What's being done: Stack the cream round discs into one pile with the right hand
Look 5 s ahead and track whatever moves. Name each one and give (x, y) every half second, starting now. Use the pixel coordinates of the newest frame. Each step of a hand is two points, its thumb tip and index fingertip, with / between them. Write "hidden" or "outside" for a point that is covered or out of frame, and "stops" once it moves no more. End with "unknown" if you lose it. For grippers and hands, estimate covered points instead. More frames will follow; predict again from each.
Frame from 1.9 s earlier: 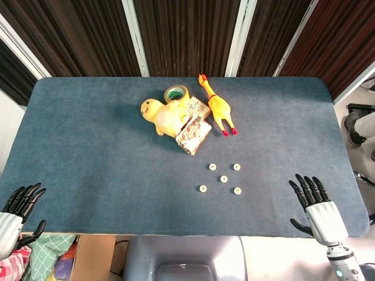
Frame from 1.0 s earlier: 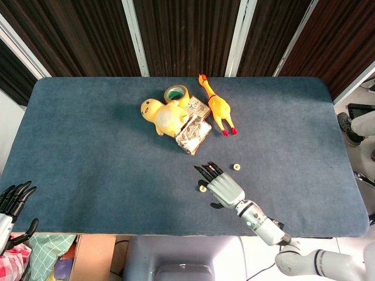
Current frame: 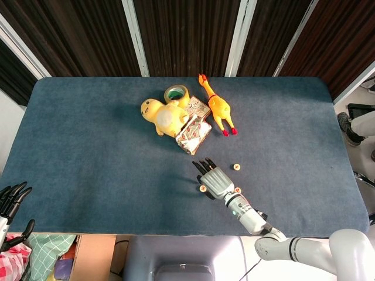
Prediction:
cream round disc: (203, 188) (202, 187) (217, 180) (225, 177) stops
cream round disc: (237, 191) (237, 191) (237, 191) (237, 191) (237, 191) (237, 191) (237, 191) (237, 191) (237, 192) (233, 183) (227, 178)
right robot hand: (206, 193)/(199, 182) (204, 191)/(199, 183) (219, 185)/(215, 176) (227, 182)/(223, 172) (229, 182)/(222, 170) (236, 189)/(228, 175) (242, 196)/(236, 185) (241, 195)/(236, 186) (240, 196)/(236, 187) (235, 187)/(231, 178) (229, 182)/(226, 173)

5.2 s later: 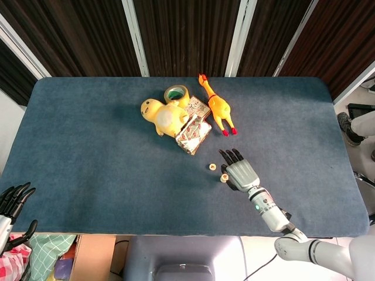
cream round disc: (213, 167) (213, 167) (213, 167) (213, 167) (213, 167) (213, 167) (213, 167) (211, 166) (222, 175) (226, 176) (225, 176)
right robot hand: (227, 181)/(223, 172) (227, 181)/(222, 171) (222, 171)/(217, 158) (215, 168)/(211, 153) (214, 172)/(208, 160) (214, 172)/(209, 162) (214, 172)/(210, 163) (212, 170)/(209, 162) (222, 180)/(219, 170) (227, 181)/(224, 172) (228, 179)/(224, 169)

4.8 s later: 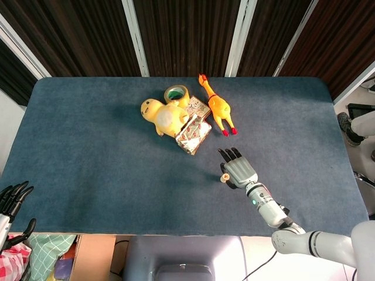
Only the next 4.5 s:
cream round disc: hidden hidden (237, 167) (237, 167) (237, 168) (232, 167) (227, 171) (226, 174) stops
right robot hand: (227, 181)/(223, 172) (230, 177)/(224, 165) (239, 173)/(234, 162) (240, 172)/(236, 162) (237, 172)/(235, 163) (232, 172)/(230, 163) (226, 176)/(224, 167) (226, 179)/(223, 170) (226, 179)/(221, 167) (254, 191)/(246, 157)

